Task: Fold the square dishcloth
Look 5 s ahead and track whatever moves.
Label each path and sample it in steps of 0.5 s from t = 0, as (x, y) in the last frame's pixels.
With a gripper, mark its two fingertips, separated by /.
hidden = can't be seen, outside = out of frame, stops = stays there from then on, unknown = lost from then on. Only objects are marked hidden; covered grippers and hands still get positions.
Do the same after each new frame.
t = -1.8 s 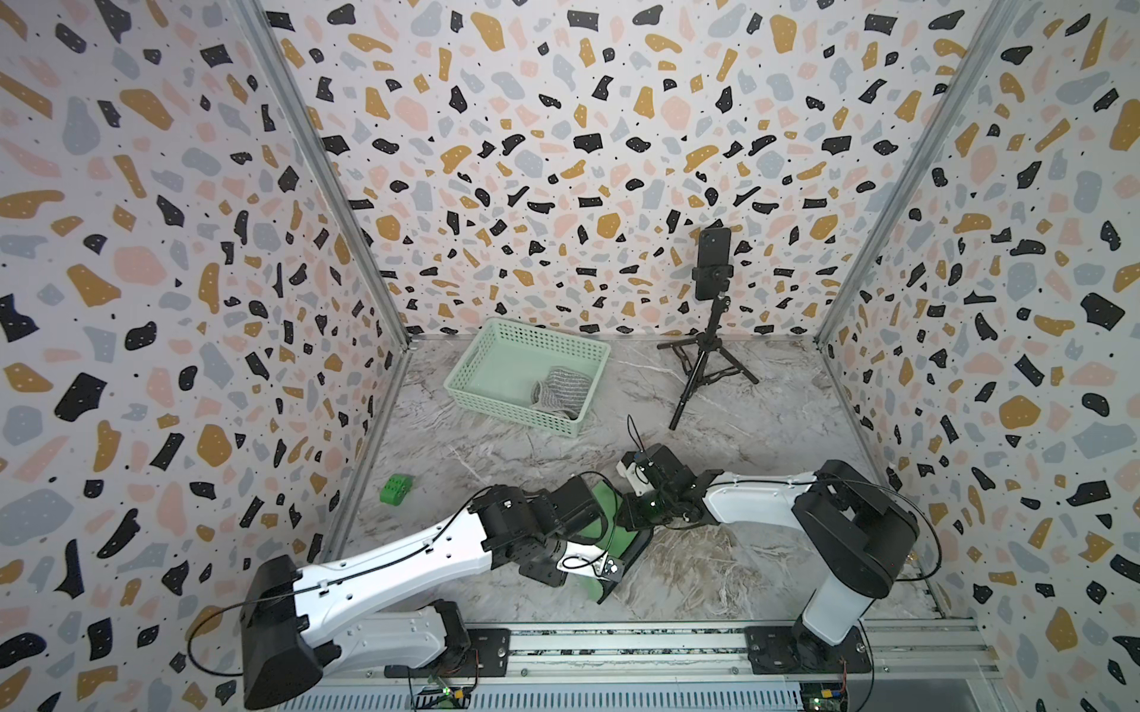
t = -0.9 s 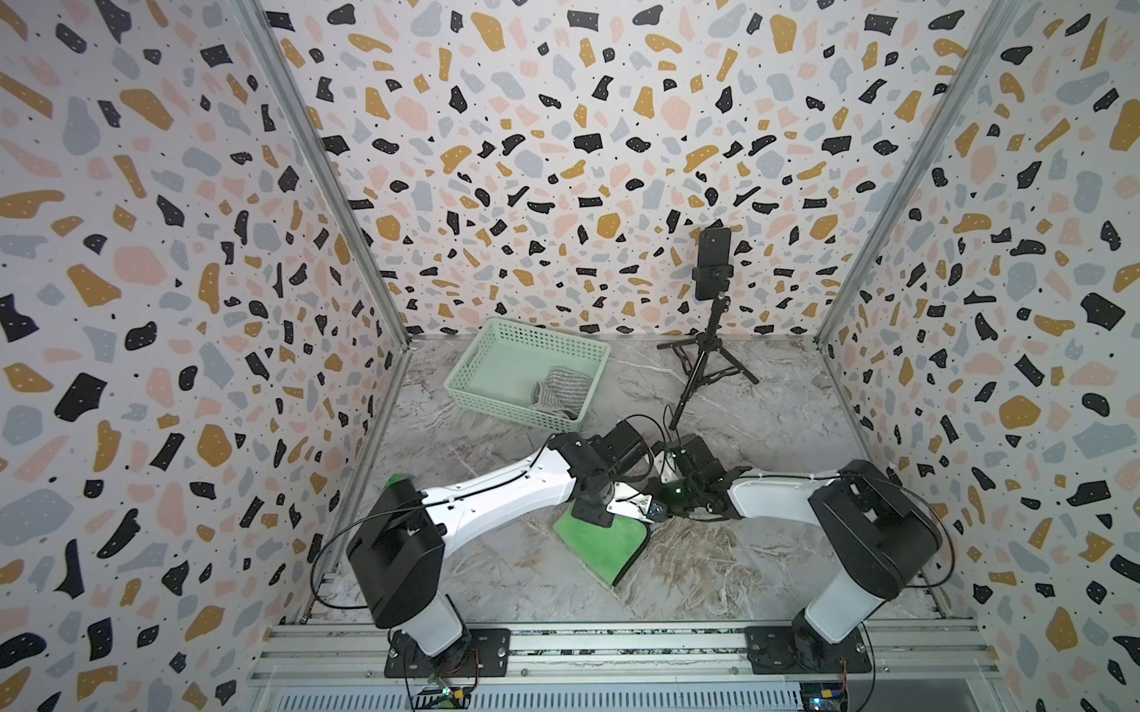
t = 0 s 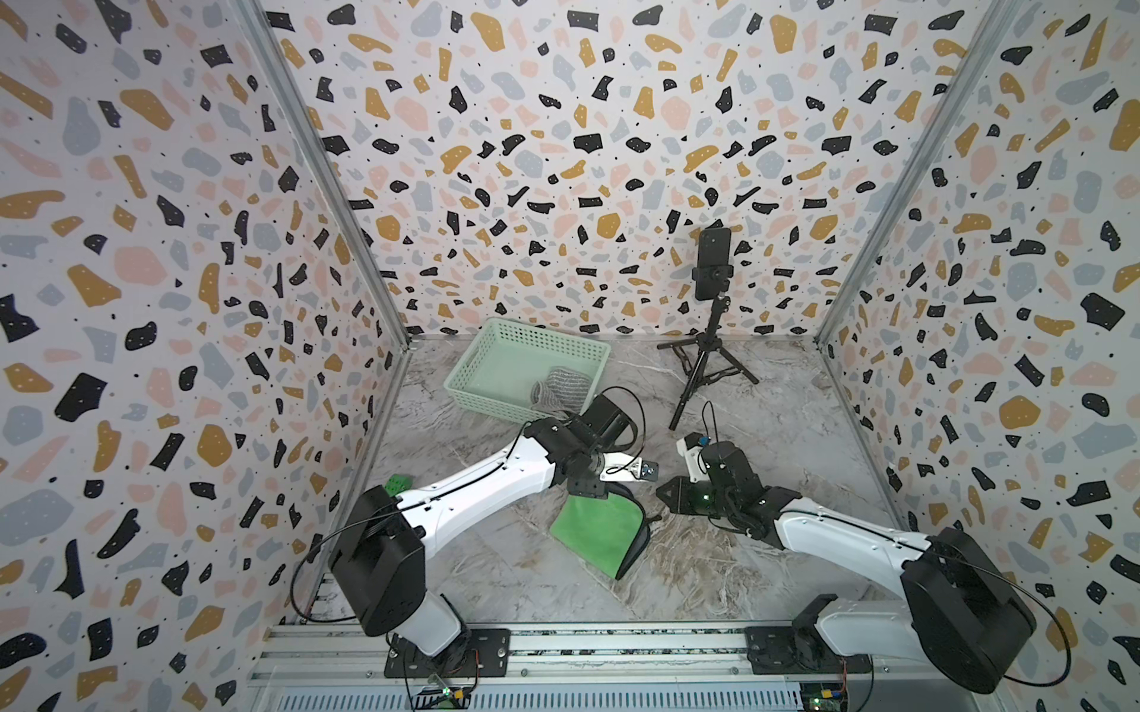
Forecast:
green dishcloth with black trim: (600, 532) (600, 532) (599, 531) (597, 531) (593, 529) (594, 531) (537, 526) (492, 510) stops
robot's left gripper: (603, 450)/(599, 484) (595, 478)/(595, 481) (585, 450)/(591, 474) (561, 506)/(565, 528) (556, 478)/(561, 504) (603, 495)/(605, 521) (551, 498)/(555, 521) (487, 452)/(498, 478) (531, 374)/(552, 399) (541, 394)/(547, 398) (549, 373)/(549, 374)
robot's right gripper: (655, 493)/(658, 493) (636, 524)/(638, 525) (629, 527)/(631, 527) (600, 565)/(601, 565) (614, 538)/(633, 530) (688, 487)/(732, 477) (690, 493)/(735, 483) (675, 498)/(719, 486) (671, 489)/(714, 478) (667, 494)/(700, 485) (664, 497)/(690, 489)

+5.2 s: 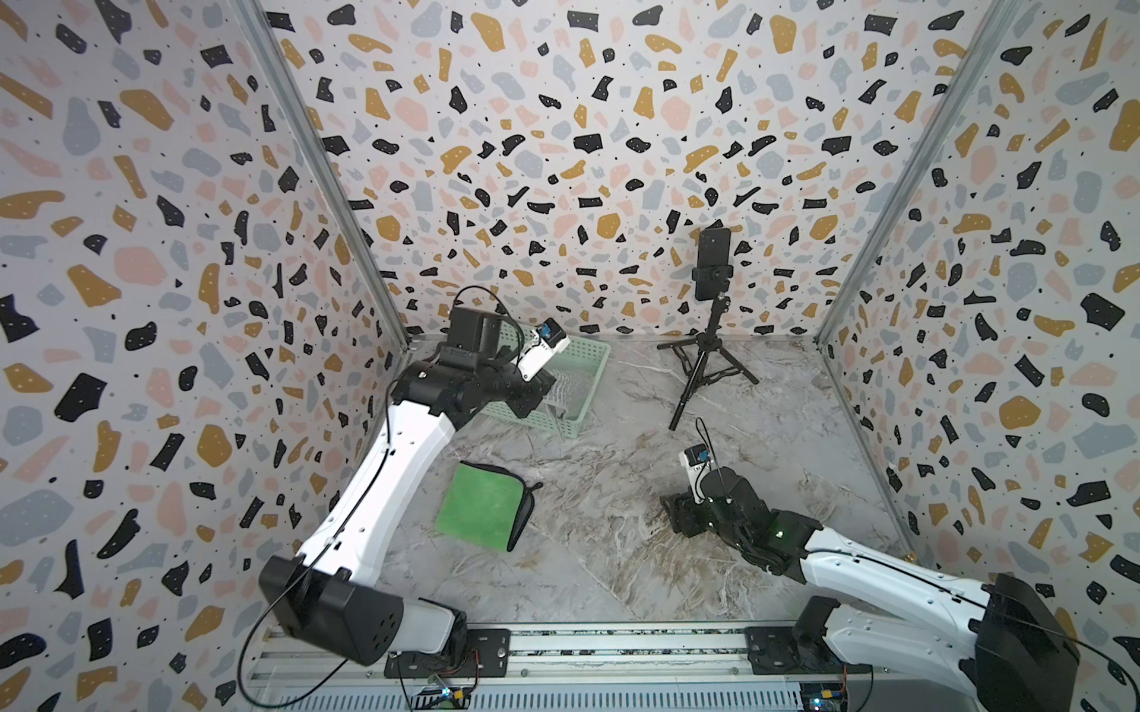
grey striped dishcloth: (559, 404) (560, 458) (564, 479) (576, 465) (605, 429) (623, 462) (639, 513) (643, 541) (630, 535) (620, 530) (622, 529)
robot's left gripper: (552, 380)/(552, 380) (561, 433)/(561, 433) (562, 447)/(563, 448) (551, 440)/(551, 441) (581, 397)/(582, 398) (543, 525)/(547, 549) (549, 507)/(555, 528) (596, 509)/(599, 527) (587, 479)/(590, 494) (566, 485)/(569, 511) (545, 567)/(540, 588)
robot's right gripper: (661, 499)/(689, 489) (617, 537)/(644, 503) (574, 502)/(607, 477) (620, 462)/(621, 462) (661, 412)/(661, 412) (658, 568)/(667, 556) (648, 531)/(667, 524) (667, 508)/(678, 509) (671, 512)/(684, 512) (663, 559)/(680, 550) (669, 606)/(687, 585)

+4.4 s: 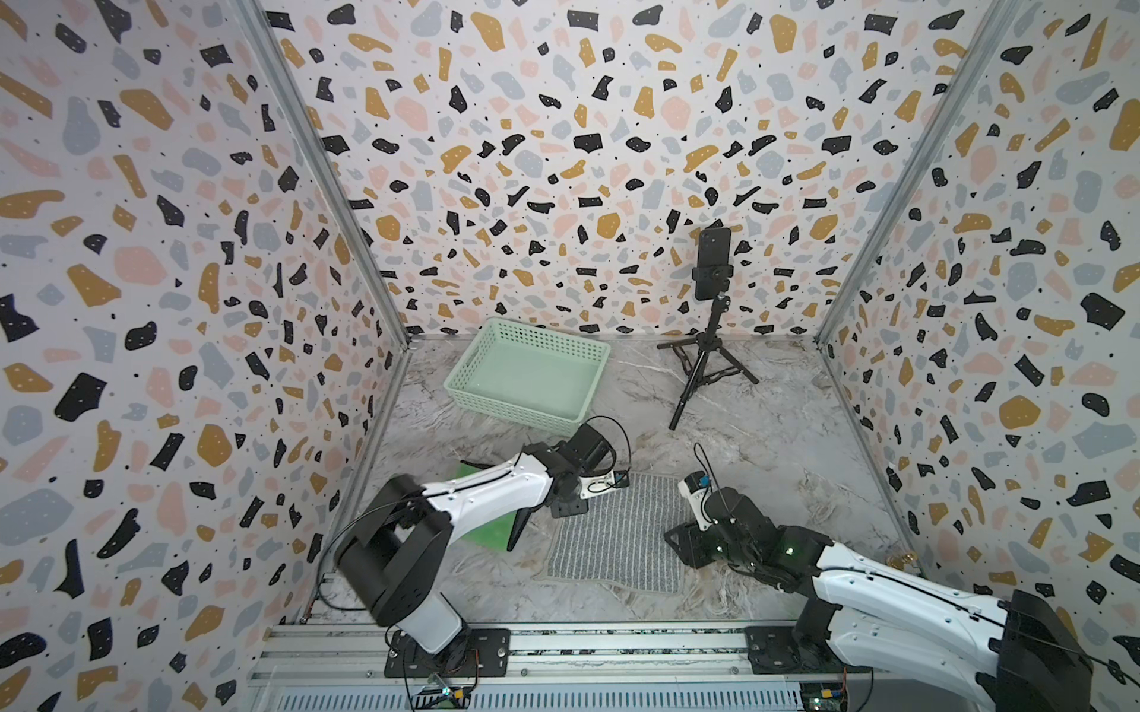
robot's left gripper: (570, 480)/(573, 504) (543, 559)/(539, 582) (551, 574)/(547, 591) (553, 565)/(553, 566) (551, 561)/(543, 589) (553, 571)/(549, 586) (554, 559)/(554, 560) (548, 555)/(548, 556) (545, 549)/(545, 550) (530, 542)/(530, 543) (534, 509)/(534, 510)
robot's right gripper: (665, 537)/(682, 531) (670, 608)/(688, 587) (661, 603)/(678, 583) (673, 589)/(673, 589) (677, 589)/(678, 588) (679, 586)/(679, 585) (681, 581)/(682, 581) (654, 608)/(674, 584) (665, 589)/(665, 588) (654, 599)/(654, 598) (642, 572)/(643, 572)

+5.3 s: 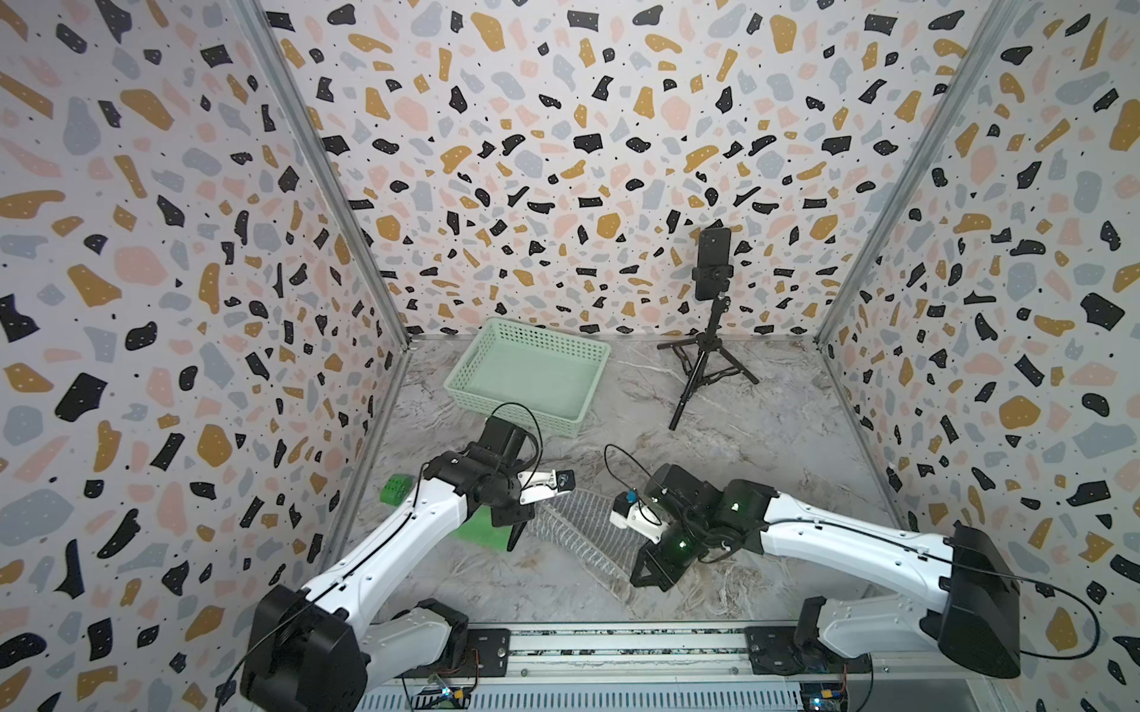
grey striped dishcloth: (593, 534) (599, 539) (605, 543) (611, 549) (616, 553) (612, 557) stops
robot's left gripper: (531, 499)/(531, 500) (541, 501)/(541, 502) (560, 491)/(560, 496) (556, 465)/(561, 499) (563, 510)/(563, 527) (561, 514)/(562, 529) (555, 516)/(555, 530) stops
robot's right gripper: (633, 585)/(633, 584) (631, 582)/(631, 582) (648, 593)/(648, 592) (663, 569)/(674, 566) (660, 565)/(681, 556) (635, 596)/(656, 585) (635, 598)/(639, 595) (644, 628)/(645, 628) (657, 630)/(668, 619) (646, 585)/(648, 585) (688, 585)/(689, 585)

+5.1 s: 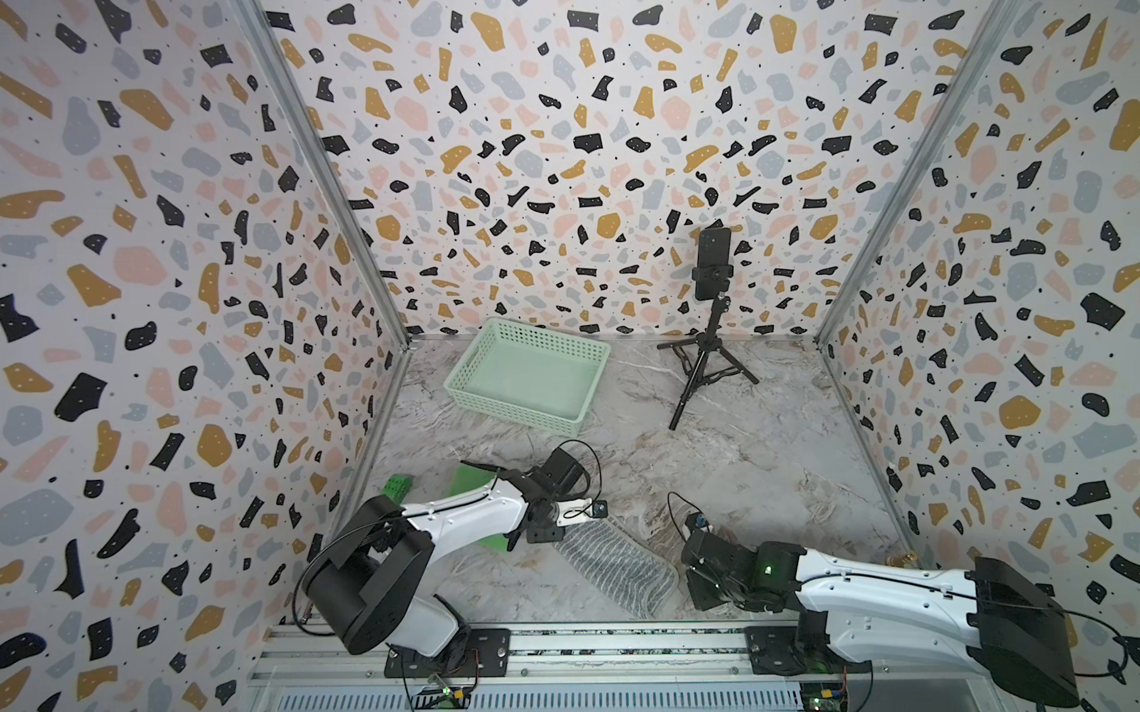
grey striped dishcloth: (616, 564) (613, 562) (613, 557) (613, 554) (612, 554) (611, 555) (610, 556) (607, 557) (620, 543) (623, 534) (618, 531)
robot's left gripper: (551, 509)/(552, 527) (571, 500)/(573, 518) (573, 494)/(575, 508) (573, 495)/(576, 510) (573, 496)/(575, 510) (571, 494)/(573, 508) (571, 488)/(574, 508) (568, 496)/(572, 516) (585, 475)/(589, 494) (606, 457)/(608, 484) (578, 465)/(582, 485)
robot's right gripper: (694, 584)/(695, 583) (640, 573)/(644, 572) (685, 582)/(687, 582) (655, 555)/(681, 547) (643, 557)/(650, 555) (654, 562)/(655, 562) (679, 575)/(679, 575) (632, 576)/(633, 576) (650, 595)/(650, 595) (646, 573)/(646, 573) (620, 579)/(620, 579)

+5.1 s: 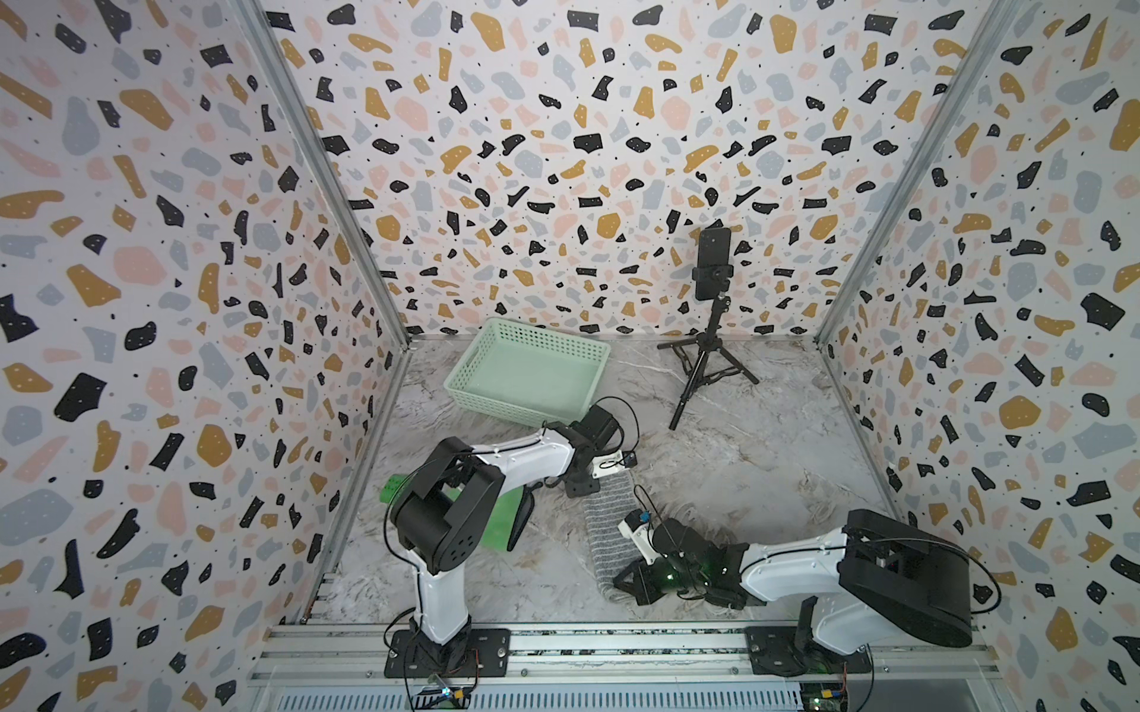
grey striped dishcloth: (616, 530) (623, 516) (623, 508) (623, 504) (625, 502) (627, 502) (622, 510) (614, 528) (607, 535) stops
robot's left gripper: (582, 469)/(586, 488) (614, 434)/(617, 452) (586, 418)/(594, 449) (585, 533)/(583, 563) (618, 542)/(613, 570) (626, 541)/(623, 555) (606, 554)/(606, 554) (585, 564)/(585, 565) (581, 562)/(581, 562) (601, 532)/(601, 533) (612, 518)/(612, 519)
robot's right gripper: (615, 584)/(616, 584) (604, 573)/(605, 572) (633, 515)/(634, 515) (624, 487)/(624, 487) (624, 495)/(625, 494) (625, 494)/(626, 494) (625, 502)/(625, 502) (614, 532)/(614, 532) (629, 541)/(629, 541) (626, 546)/(627, 546) (648, 508)/(648, 508)

